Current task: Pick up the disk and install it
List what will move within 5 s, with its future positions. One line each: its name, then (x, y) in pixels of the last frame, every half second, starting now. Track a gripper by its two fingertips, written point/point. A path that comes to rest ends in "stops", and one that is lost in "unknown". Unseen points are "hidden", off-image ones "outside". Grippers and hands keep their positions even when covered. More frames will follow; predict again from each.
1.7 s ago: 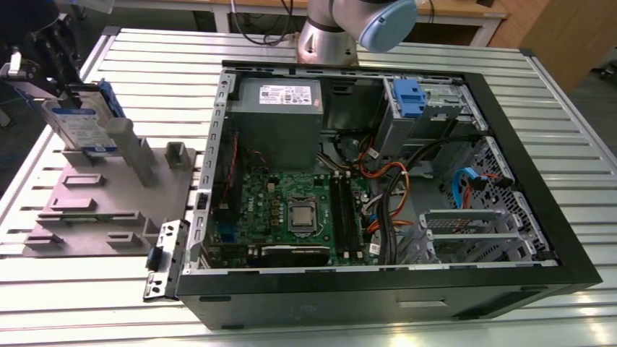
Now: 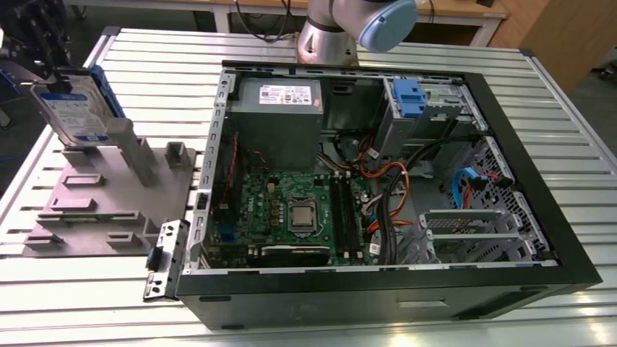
hard disk in blue caddy: (81, 108) (80, 107) (79, 106) (78, 104) (77, 103) (76, 101) (75, 100) (74, 98) stops
gripper: (73, 80)/(66, 92) (73, 79)/(66, 91) (72, 78)/(65, 90) (70, 75)/(63, 88) (69, 73)/(62, 85) (68, 71)/(61, 83) (67, 70)/(60, 82) (65, 67)/(58, 80) stops

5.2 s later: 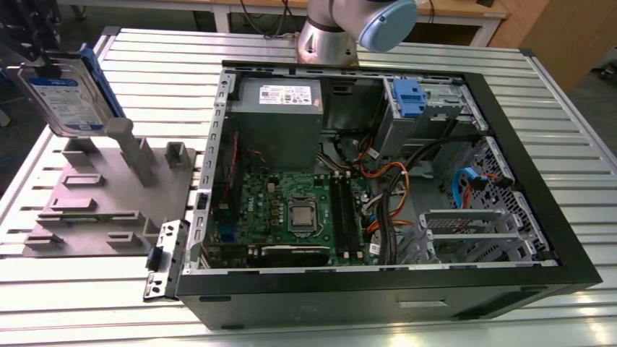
hard disk in blue caddy: (71, 94) (71, 93) (69, 92) (69, 90) (68, 88) (67, 87) (67, 86) stops
gripper: (64, 64)/(56, 77) (63, 63)/(55, 75) (62, 61)/(54, 73) (61, 59)/(53, 72) (60, 58)/(52, 70) (59, 56)/(51, 68) (58, 55)/(50, 67) stops

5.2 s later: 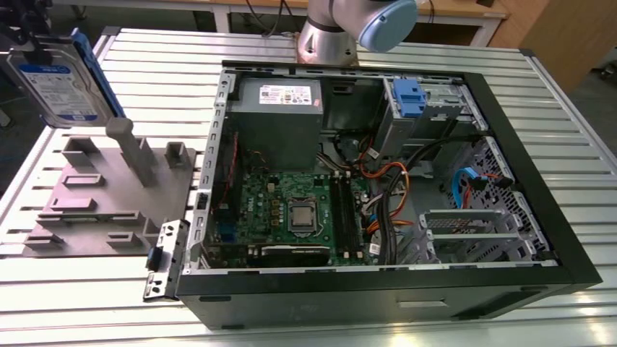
gripper: (55, 51)/(47, 63) (55, 50)/(47, 62) (54, 48)/(46, 61) (53, 47)/(45, 59) (53, 46)/(44, 58) (52, 44)/(44, 57) (52, 43)/(43, 55) (51, 42)/(42, 54) (50, 40)/(42, 52) stops

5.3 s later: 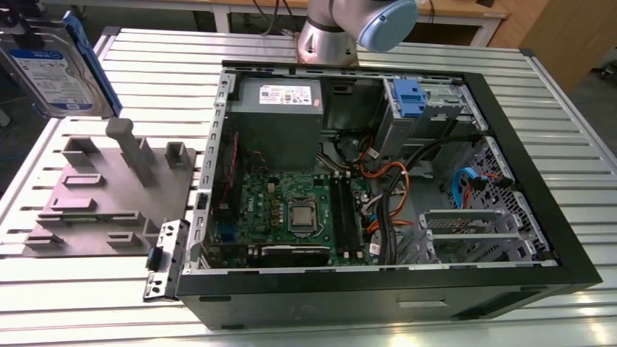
hard disk in blue caddy: (59, 70) (58, 69) (58, 68) (57, 66) (57, 65) (56, 63) (55, 62) stops
gripper: (48, 36)/(39, 48) (47, 34)/(38, 46) (46, 33)/(38, 45) (46, 31)/(37, 44) (45, 30)/(36, 42) (44, 28)/(35, 40) (43, 26)/(34, 39) (42, 25)/(33, 37) stops

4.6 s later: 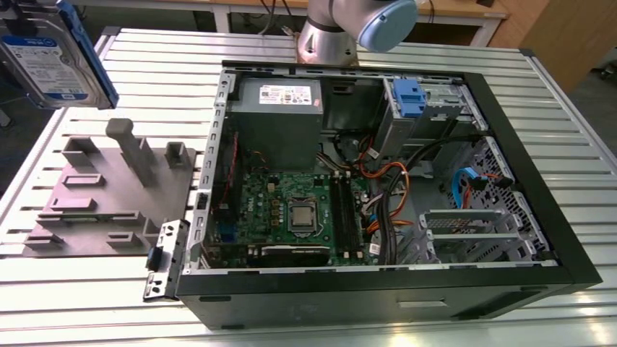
hard disk in blue caddy: (54, 59) (53, 58) (53, 56) (52, 55) (52, 54) (52, 52) (51, 50) (51, 49) stops
gripper: (42, 22)/(33, 35) (41, 21)/(32, 33) (41, 20)/(31, 32) (40, 18)/(31, 30) (40, 16)/(30, 28) (39, 14)/(29, 26) (38, 13)/(29, 25) (37, 11)/(28, 23) (37, 9)/(27, 21) stops

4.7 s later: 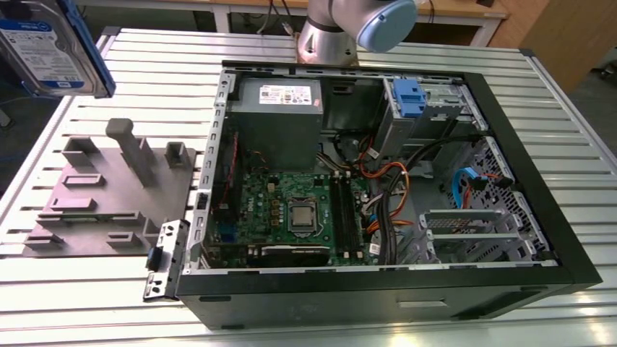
hard disk in blue caddy: (49, 45) (49, 44) (48, 42) (47, 40) (47, 39) (46, 37) (46, 36) (45, 35) stops
gripper: (36, 7)/(27, 19) (36, 5)/(27, 17) (36, 3)/(26, 15) (35, 1)/(25, 12) outside/(24, 10) outside/(24, 9) outside/(23, 7) outside/(22, 5) outside/(22, 3) stops

